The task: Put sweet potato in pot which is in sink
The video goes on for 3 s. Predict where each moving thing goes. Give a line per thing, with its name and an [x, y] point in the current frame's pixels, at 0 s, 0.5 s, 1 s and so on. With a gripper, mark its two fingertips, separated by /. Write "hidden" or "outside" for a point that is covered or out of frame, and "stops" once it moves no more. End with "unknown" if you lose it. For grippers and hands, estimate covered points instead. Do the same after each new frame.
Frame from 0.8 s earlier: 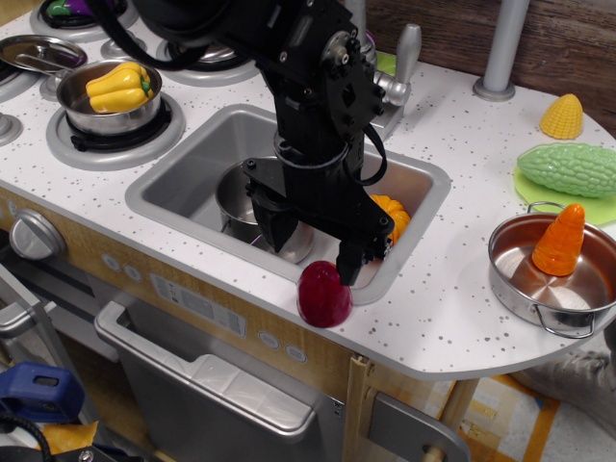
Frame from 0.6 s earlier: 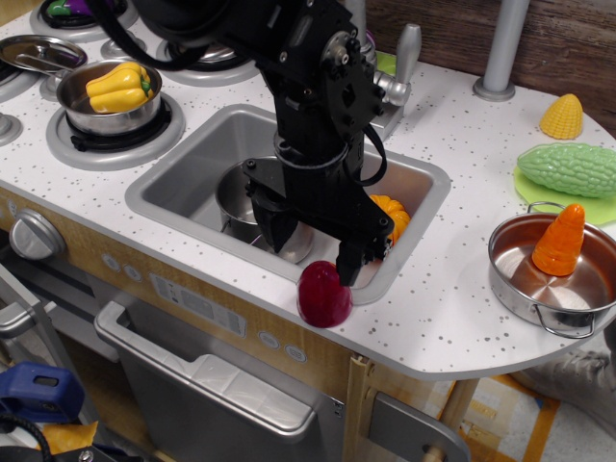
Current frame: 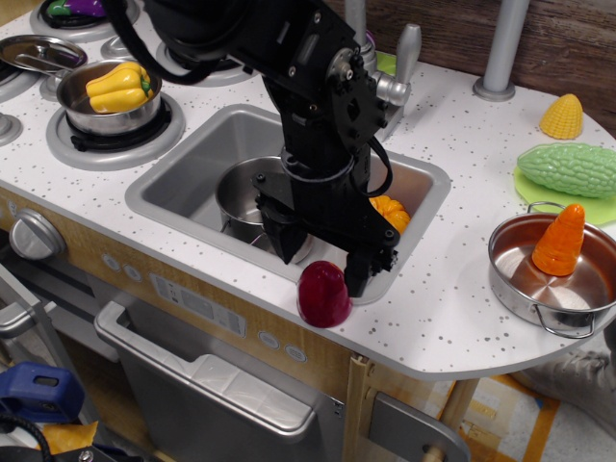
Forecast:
dark red sweet potato: [324, 295] [327, 298] [331, 302] [332, 300] [317, 257] [292, 211] [271, 186]
black robot gripper: [287, 263]/[355, 295] [294, 283]/[362, 313] [299, 292]/[359, 319] [302, 292]/[354, 315] [293, 251]/[338, 276] [273, 206]/[309, 230] [257, 184]/[283, 204]

